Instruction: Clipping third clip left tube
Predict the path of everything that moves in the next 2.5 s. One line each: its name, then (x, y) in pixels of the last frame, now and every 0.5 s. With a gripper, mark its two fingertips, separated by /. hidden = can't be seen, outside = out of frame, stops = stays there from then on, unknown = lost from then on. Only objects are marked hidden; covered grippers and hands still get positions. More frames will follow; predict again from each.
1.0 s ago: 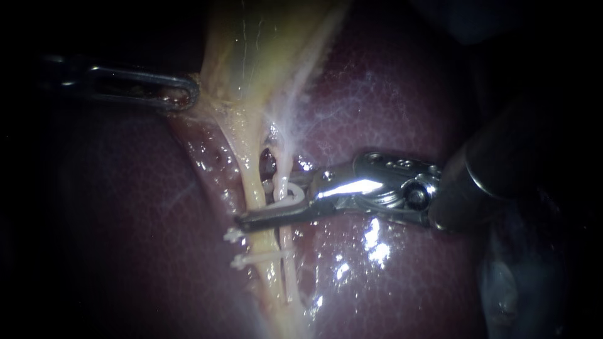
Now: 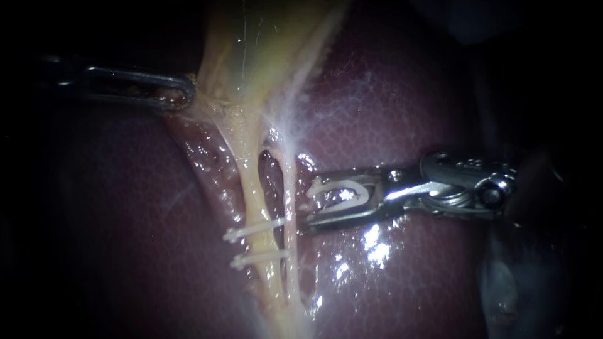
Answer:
white surgical clip: (338, 196) (316, 189) (300, 197) (270, 204) (257, 191) (244, 170)
right gripper: (301, 223)/(312, 180) (278, 218)/(289, 171) (263, 219)/(275, 180) (235, 227)/(246, 192) (224, 212)/(232, 178) (210, 188)/(218, 156)

